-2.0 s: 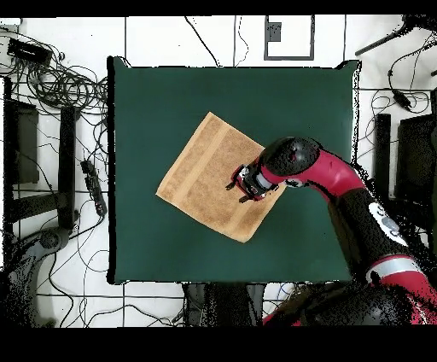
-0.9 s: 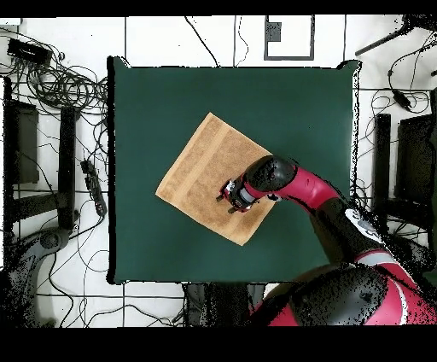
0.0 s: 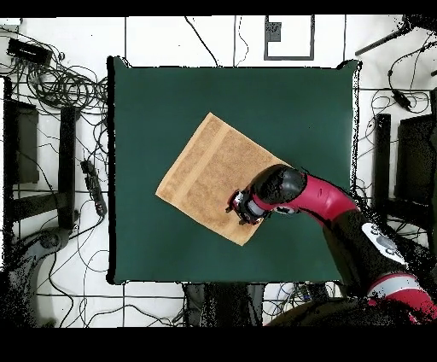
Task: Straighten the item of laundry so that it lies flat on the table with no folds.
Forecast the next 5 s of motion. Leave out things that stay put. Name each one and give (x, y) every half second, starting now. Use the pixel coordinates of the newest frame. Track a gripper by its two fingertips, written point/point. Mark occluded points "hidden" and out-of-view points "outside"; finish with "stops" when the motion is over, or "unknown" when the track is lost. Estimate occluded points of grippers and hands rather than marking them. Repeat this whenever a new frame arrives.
gripper: (230, 212)/(240, 221) (235, 226)/(244, 234) (231, 234)/(240, 242) stops

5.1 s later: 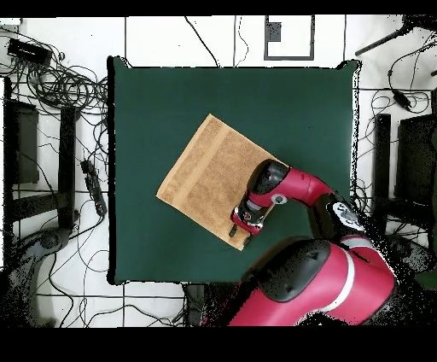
tan towel: (226, 182) (226, 183) (226, 183) (230, 187) (238, 197) (242, 201) stops
gripper: (232, 235)/(243, 242) (233, 236)/(244, 242) (235, 236)/(245, 242) (239, 238)/(250, 244) (268, 246)/(279, 252) (282, 242)/(293, 249) (273, 195)/(278, 207) (274, 186)/(281, 197) (282, 191)/(290, 202) (313, 196)/(323, 205) (362, 196)/(374, 203)

